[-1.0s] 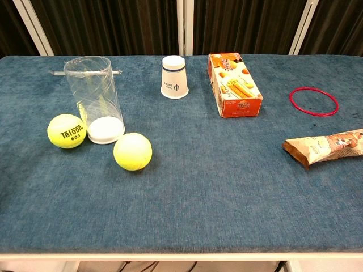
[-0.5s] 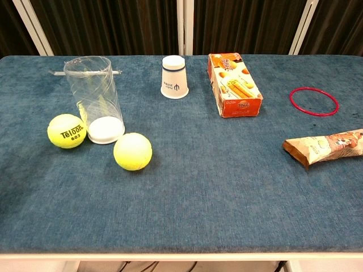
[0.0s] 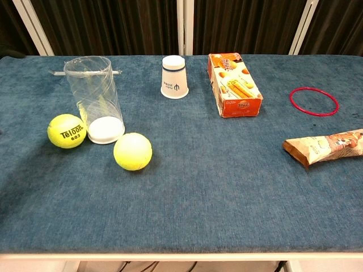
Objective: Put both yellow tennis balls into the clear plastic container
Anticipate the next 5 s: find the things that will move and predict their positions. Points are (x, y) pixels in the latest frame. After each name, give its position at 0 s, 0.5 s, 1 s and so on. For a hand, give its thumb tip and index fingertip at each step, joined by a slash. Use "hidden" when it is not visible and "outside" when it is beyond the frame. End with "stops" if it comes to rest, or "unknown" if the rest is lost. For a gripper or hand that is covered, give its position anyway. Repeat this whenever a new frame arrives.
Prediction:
yellow tennis ball with Teloon logo: (67, 131) (67, 131) (67, 131) (66, 130) (50, 118) (7, 73) (39, 30) (76, 50) (100, 106) (103, 118) (103, 118)
white and black robot hand: outside (54, 148)/(71, 89) (64, 150)/(77, 107) (68, 149)/(79, 117) (53, 137)/(63, 105) (11, 95)/(18, 58) (48, 56)/(54, 14) (76, 62)/(86, 20) (67, 58)/(79, 6) outside (49, 166)/(94, 97)

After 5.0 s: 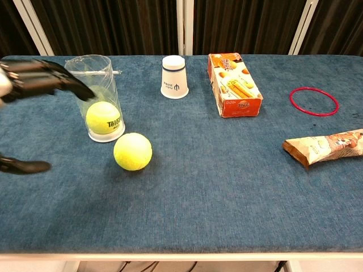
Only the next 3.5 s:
yellow tennis ball: (133, 151) (133, 151) (133, 151) (128, 131) (96, 52) (84, 47) (92, 80) (96, 92)
white and black robot hand: (49, 166)/(94, 97) (113, 172)/(157, 135) (120, 167)/(156, 141) (119, 151)/(150, 120) (91, 82)/(121, 35) (76, 63)/(97, 22) (61, 61)/(80, 11) outside

